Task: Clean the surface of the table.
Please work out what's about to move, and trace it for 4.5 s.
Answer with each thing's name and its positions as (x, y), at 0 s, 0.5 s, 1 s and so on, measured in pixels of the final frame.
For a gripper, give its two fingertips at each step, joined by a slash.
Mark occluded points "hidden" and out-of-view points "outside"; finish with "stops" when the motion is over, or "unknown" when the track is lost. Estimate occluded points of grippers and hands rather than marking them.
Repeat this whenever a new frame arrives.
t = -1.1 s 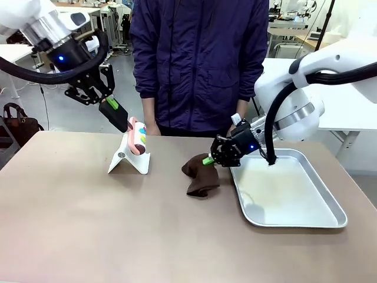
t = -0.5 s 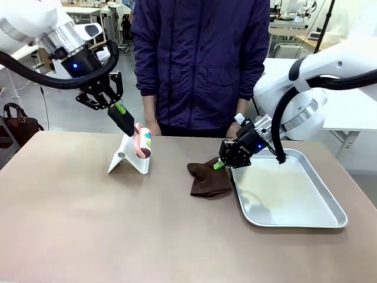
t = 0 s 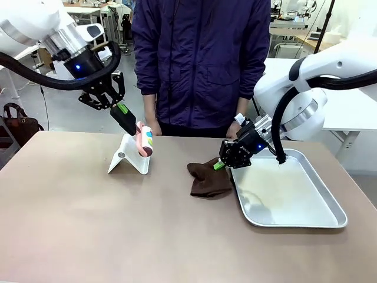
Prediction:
pink lint roller with black handle: (134, 130) (141, 144) (139, 144) (138, 145) (136, 145) stops
robot's left gripper: (126, 114)/(120, 117) (134, 127)/(128, 130) (129, 127)/(123, 129) (132, 129)/(126, 132) (138, 123)/(116, 132) (133, 123)/(113, 131) (128, 115)/(103, 125) (112, 111)/(89, 126) (68, 126)/(60, 148) (55, 120)/(62, 143)
robot's right gripper: (216, 170)/(215, 169) (217, 177)/(215, 176) (215, 178)/(214, 178) (216, 179)/(214, 178) (222, 182)/(210, 174) (225, 183)/(208, 171) (223, 181)/(205, 169) (232, 169)/(216, 156) (258, 165)/(252, 144) (293, 161)/(298, 135)

